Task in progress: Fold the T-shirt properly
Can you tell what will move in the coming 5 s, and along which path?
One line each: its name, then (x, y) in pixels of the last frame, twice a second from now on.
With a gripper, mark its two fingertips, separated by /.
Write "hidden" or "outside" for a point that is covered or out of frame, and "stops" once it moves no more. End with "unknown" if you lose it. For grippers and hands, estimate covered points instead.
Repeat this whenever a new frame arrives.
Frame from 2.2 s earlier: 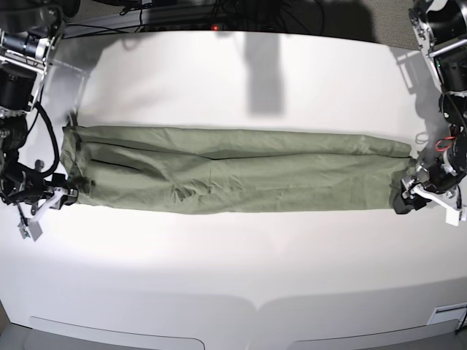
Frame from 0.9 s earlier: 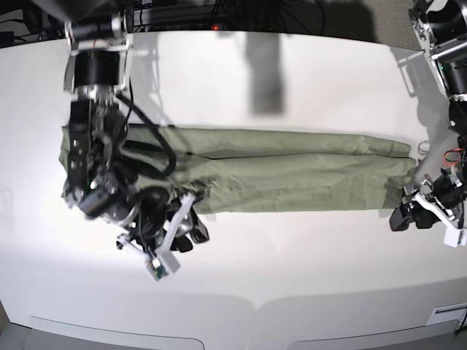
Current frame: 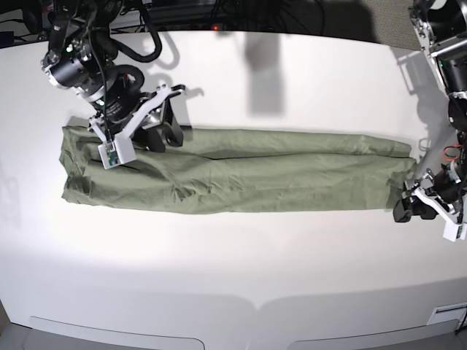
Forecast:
olive green T-shirt: (232, 171) (232, 171) (232, 171) (232, 171) (232, 171) (232, 171) (232, 171) (232, 171) (215, 172) (203, 173) (186, 172)
robot's left gripper: (414, 218)/(391, 216) (419, 207)/(396, 203) (425, 207)/(401, 202) (430, 199)/(407, 195) (411, 175)/(397, 182) (402, 167)/(389, 175) (390, 162)/(379, 170) (383, 170)/(382, 170) (335, 184)/(334, 184) (335, 207)/(334, 207) (273, 200)/(272, 200)
robot's right gripper: (183, 147)/(168, 155) (184, 147)/(169, 155) (188, 146)/(174, 154) (188, 143)/(174, 151) (193, 137)/(179, 145) (193, 135)/(179, 143) (193, 135)/(179, 144) (193, 140)/(179, 148) (193, 140)/(179, 148) (193, 140)/(179, 149) (199, 186)/(184, 195)

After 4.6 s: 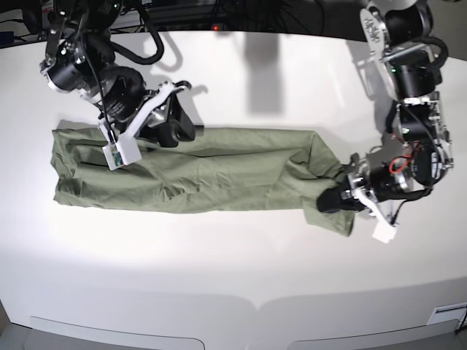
olive green T-shirt: (202, 173) (182, 172) (173, 171) (169, 170) (167, 170) (192, 176) (235, 184) (248, 184) (258, 184) (262, 184) (272, 184)
robot's left gripper: (320, 204)/(319, 204) (266, 198)/(265, 198) (225, 192)/(224, 192) (188, 187)/(169, 175) (194, 192)/(173, 172) (242, 175)/(220, 157) (324, 180)/(301, 165) (331, 185)/(308, 168) (337, 193)/(312, 175) (347, 213)/(322, 196) (371, 218)/(345, 203)
robot's right gripper: (193, 142)/(179, 150) (196, 202)/(180, 212) (114, 250)/(97, 257) (116, 247)/(98, 254) (116, 246)/(99, 253) (116, 246)/(99, 253) (120, 232)/(103, 239) (115, 219)/(85, 229) (110, 211)/(87, 210) (138, 190)/(122, 186) (195, 184)/(177, 185)

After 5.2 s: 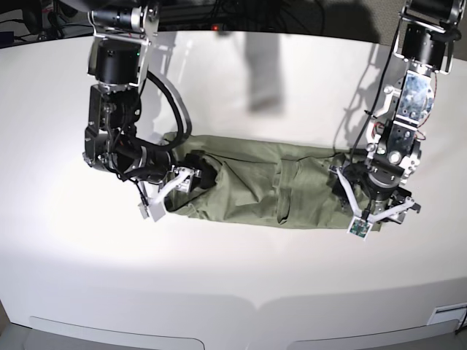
olive green T-shirt: (276, 184) (270, 187) (256, 196) (261, 200) (285, 202) (296, 202) (295, 190) (293, 181) (291, 182) (290, 184) (290, 193)
robot's left gripper: (369, 217)/(343, 203) (357, 198)/(332, 184) (312, 194)/(286, 182) (320, 221)/(292, 207) (402, 241)/(376, 227) (418, 238)/(392, 224) (419, 239)/(393, 225) (407, 229)/(380, 217) (369, 233)/(338, 221) (316, 199)/(284, 189) (323, 193)/(297, 181)
robot's right gripper: (211, 184)/(194, 185) (201, 189)/(200, 189) (153, 201)/(152, 201) (196, 244)/(194, 245) (260, 251)/(258, 251) (302, 240)/(300, 241) (328, 240)/(322, 244) (315, 244)/(308, 247) (280, 225)/(273, 229) (277, 226)/(269, 229) (272, 208)/(267, 211)

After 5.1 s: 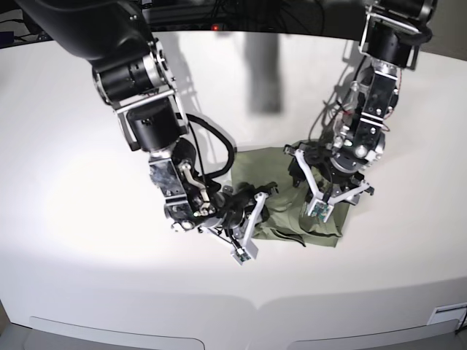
olive green T-shirt: (290, 194) (301, 185) (301, 174) (302, 174) (301, 174) (299, 174) stops
robot's left gripper: (323, 196)/(298, 182) (344, 214)/(320, 199) (340, 215)/(315, 199) (343, 220)/(318, 205) (343, 220)/(318, 204) (340, 200)/(316, 185) (337, 185)/(313, 170) (339, 194)/(315, 178) (325, 230)/(298, 220) (271, 210)/(247, 186) (277, 205)/(255, 184)
robot's right gripper: (271, 203)/(266, 207) (276, 145)/(271, 149) (315, 134)/(311, 139) (313, 140)/(309, 145) (314, 185)/(308, 191) (303, 165)/(298, 170) (254, 157)/(249, 162) (212, 198)/(206, 201) (163, 250)/(156, 253) (151, 246)/(144, 248) (152, 244)/(145, 246)

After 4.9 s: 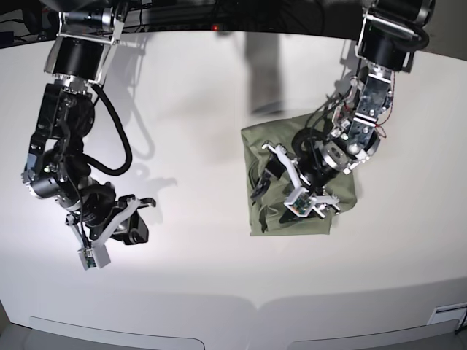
robot's left gripper: (274, 211)/(252, 189) (284, 192)/(262, 175) (279, 217)/(255, 197) (275, 207)/(253, 191) (280, 217)/(257, 201) (303, 256)/(280, 241) (370, 280)/(345, 264) (449, 216)/(422, 210) (447, 138)/(420, 127) (450, 79)/(423, 73) (445, 102)/(415, 92)
robot's right gripper: (152, 244)/(145, 246) (152, 244)/(145, 247) (152, 244)/(145, 247) (152, 244)/(145, 246) (152, 244)/(145, 246) (153, 256)/(146, 259) (160, 269)/(154, 271) (140, 277)/(134, 280) (90, 180)/(83, 184) (6, 117)/outside (30, 61)/(23, 63)

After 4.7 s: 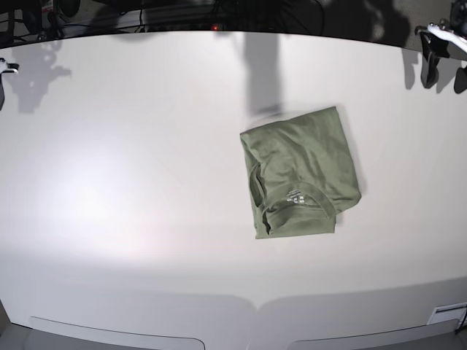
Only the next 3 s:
robot's left gripper: (446, 89)/(419, 81) (446, 107)/(415, 96) (446, 109)/(415, 98) (445, 93)/(416, 83) (447, 12)/(425, 17) outside outside
robot's right gripper: (0, 114)/outside (39, 31)/(33, 33) outside outside outside outside (142, 3)/(137, 4)

